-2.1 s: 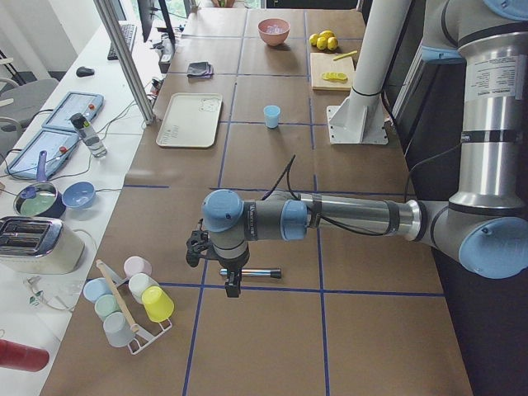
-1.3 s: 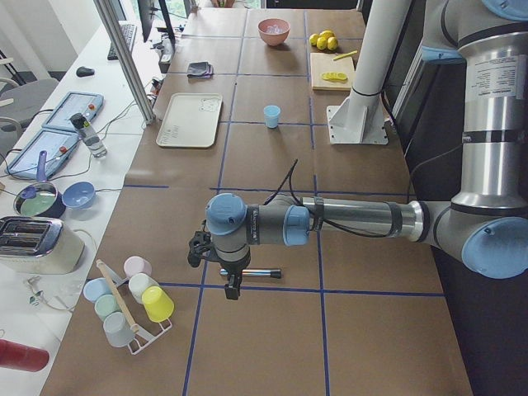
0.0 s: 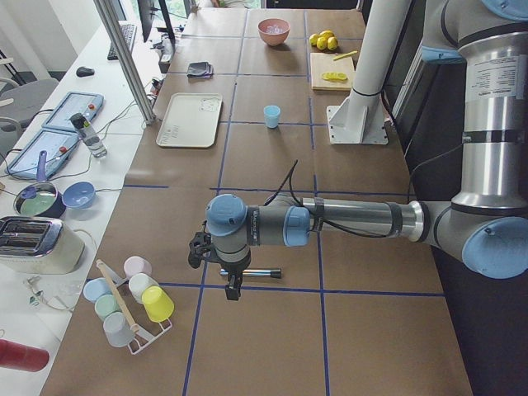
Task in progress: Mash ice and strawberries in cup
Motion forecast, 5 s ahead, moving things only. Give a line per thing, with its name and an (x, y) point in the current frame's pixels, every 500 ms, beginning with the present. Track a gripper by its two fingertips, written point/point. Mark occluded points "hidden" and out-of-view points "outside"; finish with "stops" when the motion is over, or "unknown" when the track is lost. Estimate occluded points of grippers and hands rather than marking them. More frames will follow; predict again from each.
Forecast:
robot's right gripper: (277, 7)/(275, 1) (276, 12)/(275, 6) (274, 24)/(275, 18) (274, 31)/(276, 26) (276, 32)/(278, 27) (278, 32)/(280, 27) (278, 32)/(280, 28) (277, 33)/(279, 28) (278, 32)/(279, 30) (277, 28)/(277, 26) (273, 32)/(274, 31)

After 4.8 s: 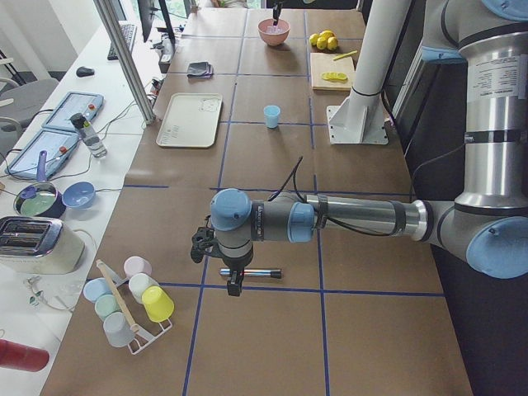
clear ice cube: (275, 24) (272, 49) (271, 66) hidden hidden hidden hidden hidden hidden hidden hidden
robot's right gripper: (275, 26)/(276, 24) (270, 44)/(272, 44) (270, 80)/(272, 79) (267, 103)/(270, 102) (268, 108)/(273, 105) (261, 96)/(270, 92) (263, 60)/(269, 54) (269, 35)/(272, 28) (273, 26)/(275, 21) stops

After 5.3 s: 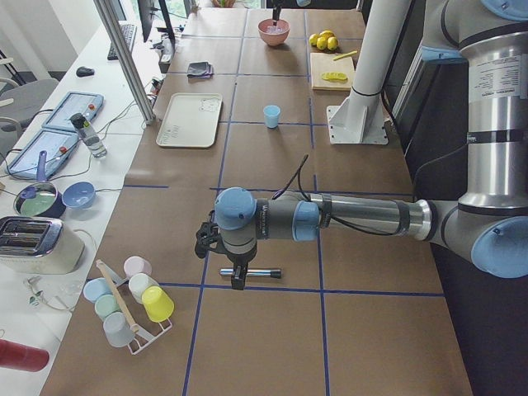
clear ice cube: (276, 31) (276, 31) (276, 31) (276, 31) (276, 31) (276, 30) (276, 27) (273, 42) (271, 65) (270, 83) (268, 102)
robot's right gripper: (275, 25)/(278, 20) (275, 26)/(278, 22) (275, 28)/(278, 23) (276, 29)/(278, 24) (277, 28)/(277, 26) (278, 25)/(279, 23) (278, 24)/(278, 23) (273, 41)/(274, 40) (271, 73)/(273, 71) (265, 96)/(267, 94) (269, 105)/(271, 103)

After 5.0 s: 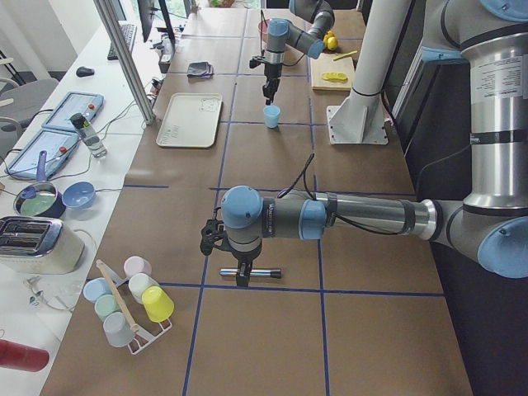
robot's right gripper: (269, 105)/(271, 103) (270, 107)/(275, 103) (266, 89)/(273, 83) (260, 51)/(264, 44) (263, 26)/(266, 20) (269, 26)/(272, 19) (269, 28)/(272, 21) (269, 28)/(272, 21) (269, 29)/(273, 22) stops

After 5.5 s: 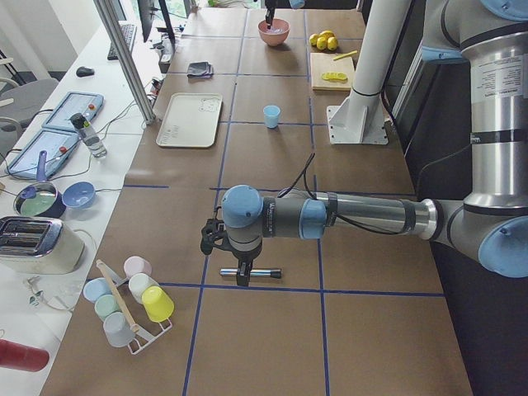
clear ice cube: (269, 29) (267, 23) (267, 37) (267, 63) (267, 86) (268, 103) (270, 108) hidden hidden hidden hidden
robot's left gripper: (246, 279)/(252, 250) (246, 279)/(252, 250) (246, 279)/(252, 249) (246, 279)/(252, 249) (246, 279)/(252, 249) (246, 277)/(252, 247) (246, 276)/(252, 247) (244, 267)/(252, 239) (248, 235)/(253, 211) (259, 213)/(262, 193) (264, 216)/(268, 197)
robot's right gripper: (270, 28)/(271, 26) (269, 21)/(270, 19) (265, 30)/(267, 29) (267, 60)/(270, 60) (266, 94)/(269, 93) (270, 105)/(273, 103) (270, 107)/(276, 104) (264, 92)/(275, 87) (265, 57)/(273, 52) (265, 41)/(271, 36) (265, 40)/(271, 35)

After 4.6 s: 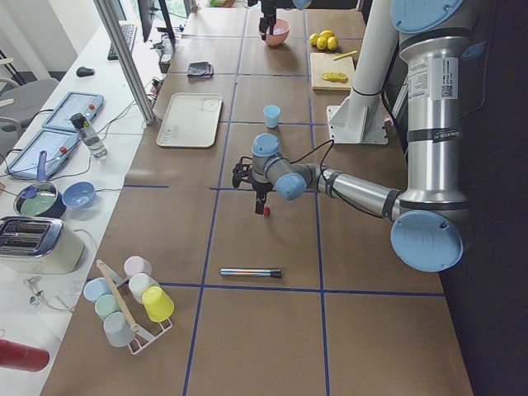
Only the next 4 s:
robot's left gripper: (260, 213)/(263, 194) (265, 217)/(268, 199) (264, 219)/(268, 201) (263, 219)/(267, 201) (264, 220)/(267, 203) (264, 212)/(265, 206) (257, 159)/(257, 153) (265, 115)/(265, 109) (268, 110)/(268, 105)

